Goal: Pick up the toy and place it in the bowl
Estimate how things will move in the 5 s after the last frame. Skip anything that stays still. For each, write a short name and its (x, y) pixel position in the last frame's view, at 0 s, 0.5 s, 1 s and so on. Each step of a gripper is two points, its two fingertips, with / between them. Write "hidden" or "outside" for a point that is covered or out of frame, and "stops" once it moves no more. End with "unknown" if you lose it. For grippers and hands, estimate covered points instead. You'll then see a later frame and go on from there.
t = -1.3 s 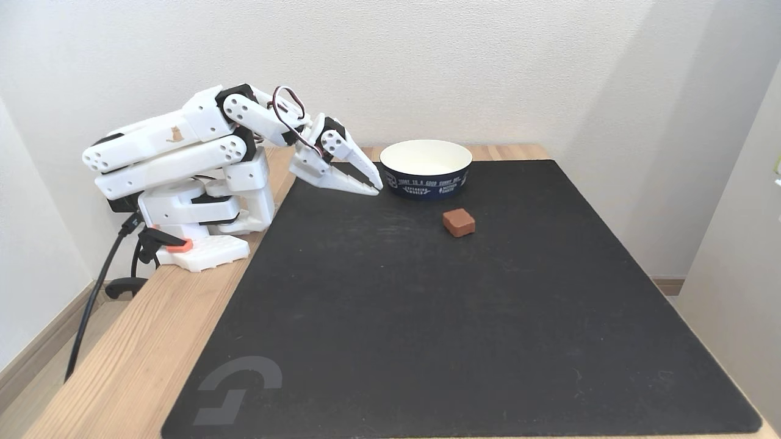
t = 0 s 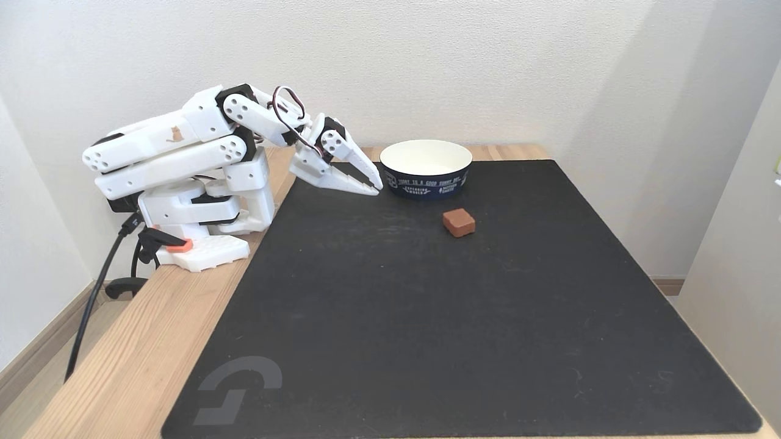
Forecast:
small brown block: (459, 222) (459, 222) (459, 222) (459, 222) (459, 222) (458, 222) (450, 205) (436, 136) (436, 171) stops
white robot gripper: (377, 193)/(382, 187) (377, 193)/(400, 165) (376, 189)/(410, 141) (407, 217)/(451, 188) (432, 239)/(483, 224) (433, 237)/(477, 224) (439, 216)/(465, 208) (430, 143)/(452, 125) (422, 160)/(449, 129) (391, 173)/(400, 166) (379, 190)/(387, 184)

